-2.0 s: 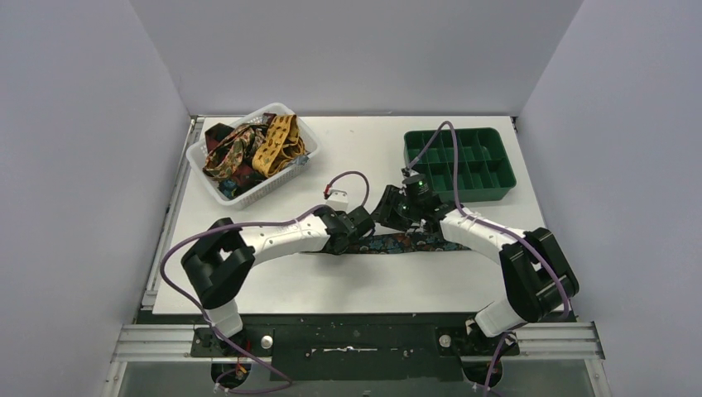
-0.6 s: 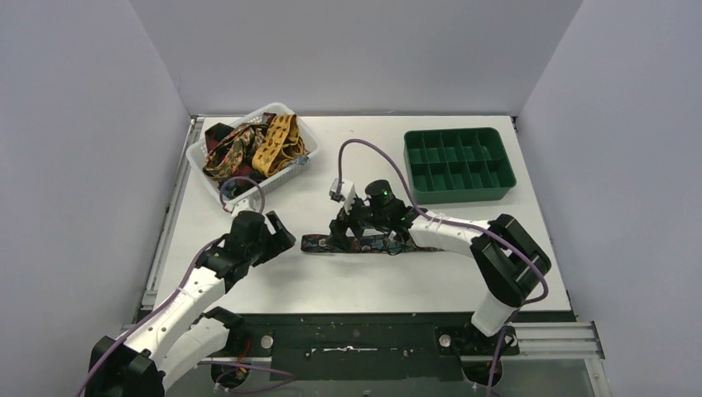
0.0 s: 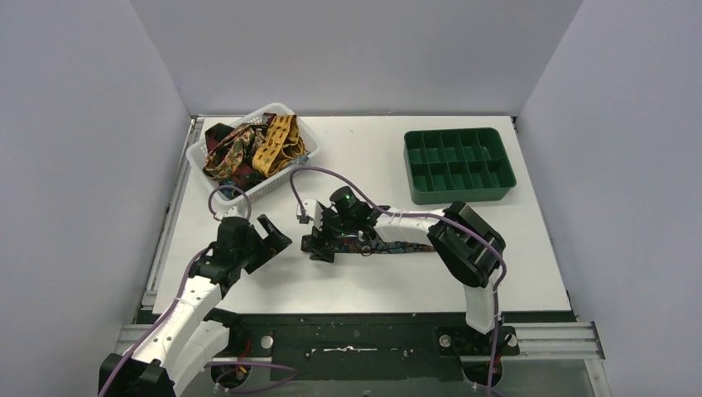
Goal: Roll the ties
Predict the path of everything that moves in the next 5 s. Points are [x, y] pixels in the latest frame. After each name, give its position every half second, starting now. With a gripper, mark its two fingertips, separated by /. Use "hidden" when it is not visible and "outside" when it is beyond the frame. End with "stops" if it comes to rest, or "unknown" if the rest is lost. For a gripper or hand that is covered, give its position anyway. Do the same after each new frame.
robot's left gripper: [268, 256]/[290, 240] [268, 256]/[289, 240] [263, 261]/[284, 243] [262, 261]/[283, 242] [264, 261]/[285, 243] [266, 262]/[287, 244] [270, 261]/[290, 244] [275, 264]/[295, 248] [280, 265]/[298, 250] [289, 260]/[304, 249] [294, 259]/[305, 251]
robot's right gripper: [310, 258]/[313, 229] [310, 252]/[310, 239] [298, 267]/[296, 252] [304, 265]/[305, 231] [320, 230]/[341, 223] [315, 248]/[325, 248] [313, 250]/[321, 251] [317, 251]/[323, 252] stops

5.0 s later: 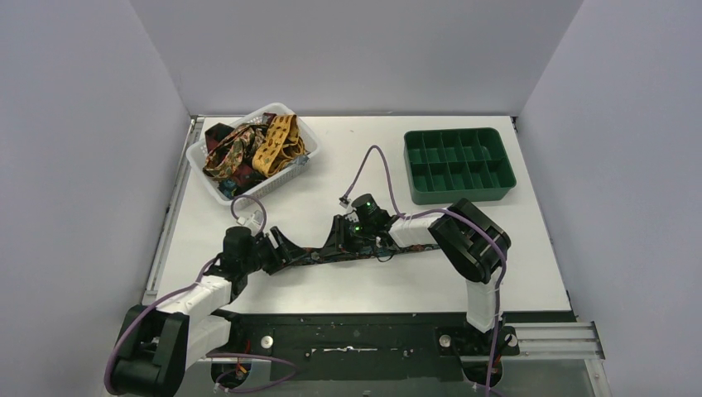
dark floral patterned tie: [371, 250] [371, 250] [370, 246] [374, 244] [377, 243] [379, 241] [381, 240] [382, 240] [380, 240] stops
robot's left gripper: [294, 259]/[305, 251] [297, 258]/[302, 255] [288, 250]/[293, 247] [287, 247]/[293, 246] [280, 243]/[287, 243] [290, 241]/[297, 242] [307, 240]/[317, 242] [317, 242]/[331, 247] [304, 220]/[330, 219] [274, 253]/[296, 242] [270, 254]/[292, 238]
robot's right gripper: [320, 254]/[325, 256] [320, 254]/[325, 256] [316, 246]/[326, 248] [332, 233]/[344, 235] [346, 221]/[358, 223] [362, 216]/[375, 220] [368, 215]/[382, 220] [370, 214]/[385, 219] [362, 208]/[378, 213] [325, 231]/[346, 230] [323, 233]/[337, 206]

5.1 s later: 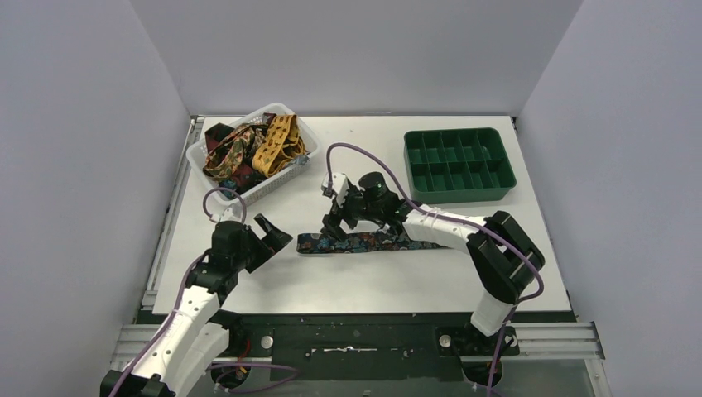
dark floral patterned tie: [374, 241] [374, 241] [374, 241] [374, 241] [369, 245] [363, 250] stops
robot's right gripper: [321, 231]/[332, 202] [315, 247]/[317, 216] [310, 257]/[310, 228] [312, 252]/[311, 235] [308, 263]/[307, 250] [310, 272]/[308, 241] [319, 236]/[342, 217] [315, 247]/[331, 247] [313, 251]/[324, 252] stops

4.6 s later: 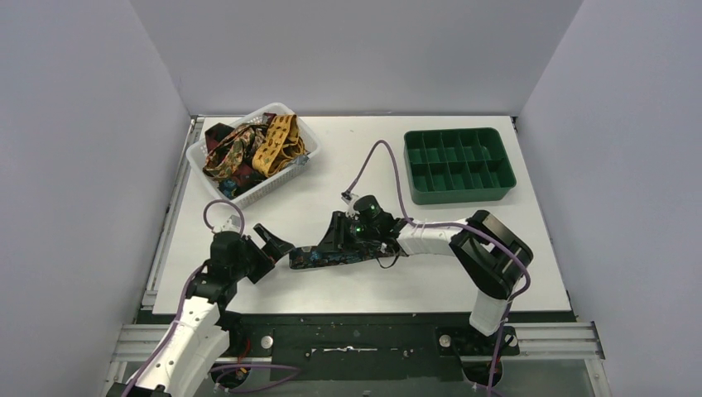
robot's left gripper: [273, 264]/[292, 245] [277, 265]/[295, 247] [284, 267]/[300, 252] [290, 263]/[304, 251] [295, 260]/[307, 251] [300, 260]/[310, 254] [299, 256]/[305, 252] [292, 251]/[300, 248] [285, 251]/[295, 250] [285, 248]/[296, 248] [299, 246]/[310, 248]
robot's right gripper: [317, 250]/[324, 251] [317, 254]/[324, 256] [320, 254]/[325, 255] [321, 255]/[326, 256] [322, 256]/[327, 257] [322, 256]/[326, 257] [318, 253]/[327, 255] [327, 238]/[338, 239] [331, 239]/[342, 240] [339, 230]/[352, 231] [363, 227]/[376, 231]

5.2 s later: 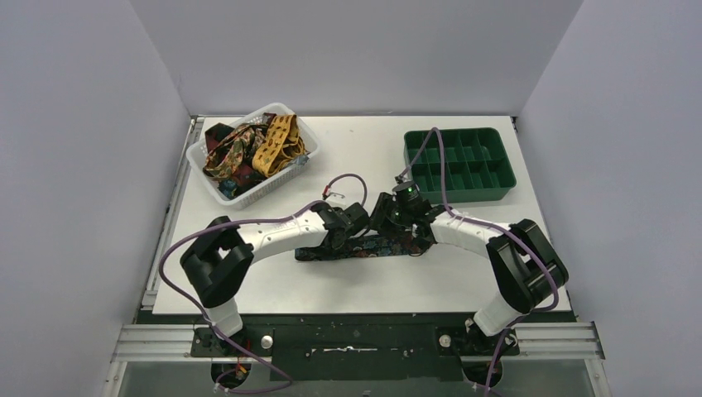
robot's left gripper: [305, 245]/[318, 248] [314, 246]/[334, 251] [295, 232]/[322, 228] [269, 258]/[294, 243] [272, 256]/[296, 240] [272, 255]/[296, 239] [271, 256]/[295, 240] [270, 256]/[293, 239] [268, 257]/[292, 240] [273, 261]/[295, 244] [277, 259]/[298, 242]
robot's right gripper: [365, 226]/[378, 231] [363, 225]/[376, 230] [346, 219]/[366, 224] [323, 247]/[333, 217] [318, 261]/[318, 230] [316, 268]/[315, 242] [311, 264]/[311, 250] [306, 271]/[307, 243] [313, 229]/[335, 202] [328, 237]/[343, 238] [316, 242]/[328, 244]

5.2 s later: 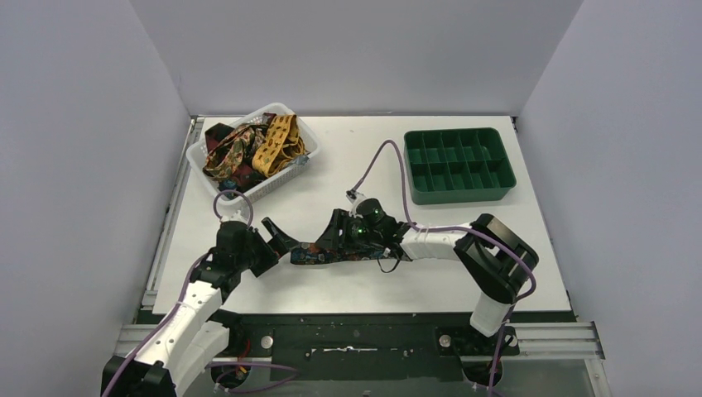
robot's left gripper: [277, 259]/[298, 242] [278, 261]/[299, 245] [279, 261]/[300, 245] [281, 264]/[301, 249] [288, 262]/[305, 247] [287, 258]/[306, 245] [287, 254]/[306, 242] stops

